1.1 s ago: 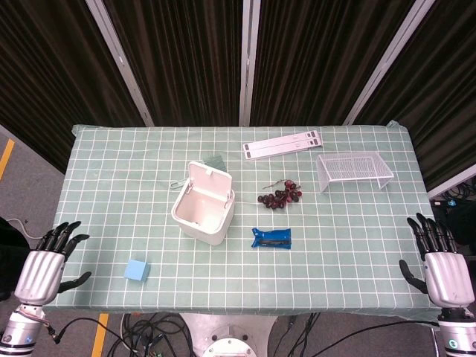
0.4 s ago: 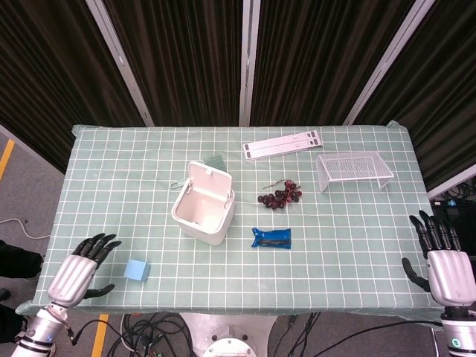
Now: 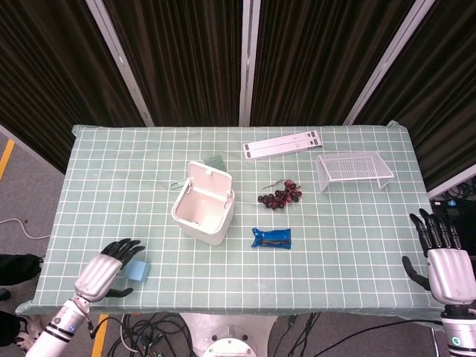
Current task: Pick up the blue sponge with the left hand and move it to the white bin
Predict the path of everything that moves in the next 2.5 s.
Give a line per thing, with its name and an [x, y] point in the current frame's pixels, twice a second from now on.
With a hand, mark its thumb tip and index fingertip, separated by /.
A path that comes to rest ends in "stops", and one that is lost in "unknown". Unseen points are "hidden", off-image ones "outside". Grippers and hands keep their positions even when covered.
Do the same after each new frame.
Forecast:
blue sponge cube: [137, 270] [137, 270] [138, 269] [119, 242] [140, 210] [178, 197]
left robot hand: [132, 289]/[144, 248] [137, 289]/[149, 250] [138, 279]/[144, 258] [121, 254]/[123, 231] [141, 223]/[145, 198] [176, 210]/[185, 177]

